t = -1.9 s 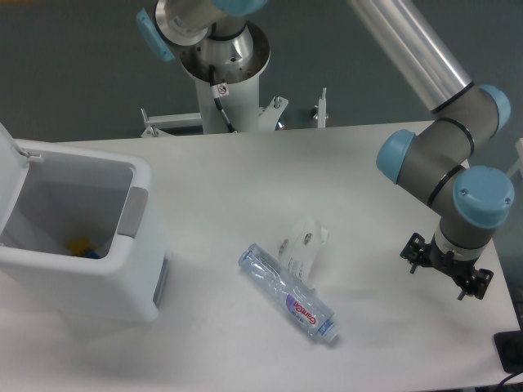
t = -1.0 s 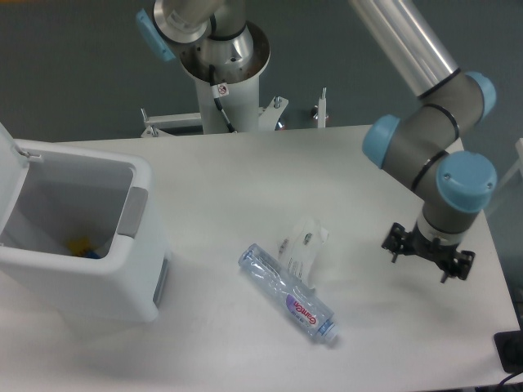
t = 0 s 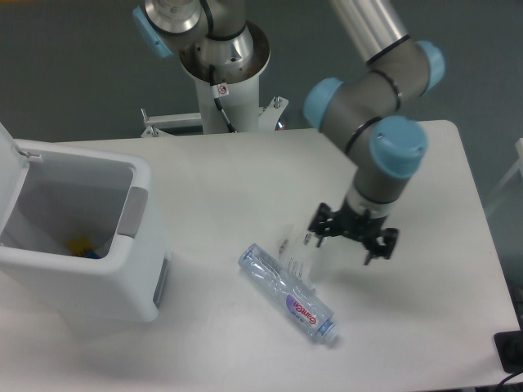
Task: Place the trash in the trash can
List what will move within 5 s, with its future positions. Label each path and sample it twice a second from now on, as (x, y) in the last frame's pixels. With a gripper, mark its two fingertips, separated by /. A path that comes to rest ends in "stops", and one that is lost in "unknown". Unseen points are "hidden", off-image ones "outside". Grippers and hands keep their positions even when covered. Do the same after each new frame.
crumpled white plastic wrapper: (303, 249) (303, 249) (303, 249) (313, 254) (330, 259) (297, 264) (235, 264) (181, 241) (143, 247) (105, 252) (105, 252)
gripper: (362, 260)/(318, 245) (336, 259)/(295, 242) (314, 250)/(311, 248) (323, 250)/(323, 250) (332, 242)/(332, 242) (298, 241)/(298, 241) (236, 238)/(236, 238) (163, 197)/(163, 197) (101, 175)/(61, 155) (132, 196)/(65, 164) (277, 246)/(216, 231)

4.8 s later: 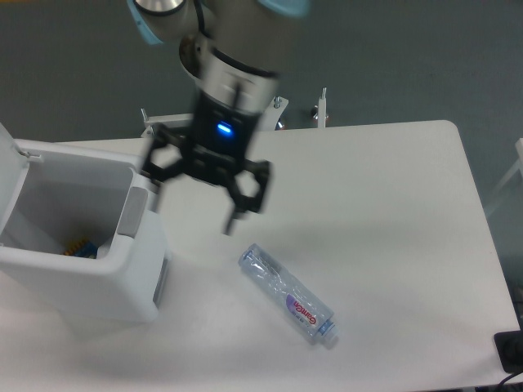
clear plastic water bottle: (288, 293) (288, 293) (288, 293) (288, 293) (288, 293) (288, 293) (289, 292) (297, 288) (313, 306) (312, 317) (258, 289)
gripper: (223, 229)/(157, 207) (335, 271)/(281, 264) (380, 301)/(334, 303) (385, 309)/(343, 321) (357, 323)/(317, 336) (340, 319)/(300, 333) (328, 315)/(294, 326) (322, 316)/(299, 324) (345, 325)/(321, 333) (339, 330)/(322, 333) (309, 307)/(291, 308)

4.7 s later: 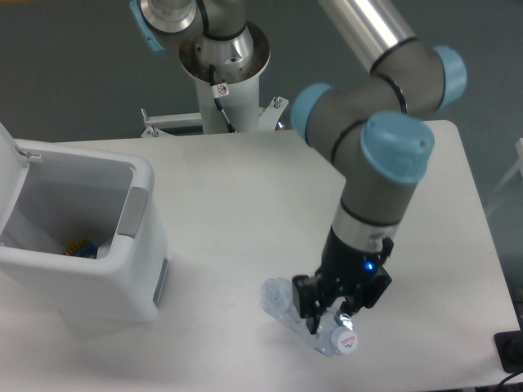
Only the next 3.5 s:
clear plastic water bottle: (309, 317) (232, 275) (155, 234) (78, 192) (85, 218) (99, 238) stops
gripper: (333, 326)/(317, 329) (293, 291)/(273, 290) (186, 247)/(162, 239) (90, 190)/(65, 178) (116, 213)/(47, 178) (277, 248)/(217, 232) (423, 287)/(376, 279) (469, 303)/(418, 298)

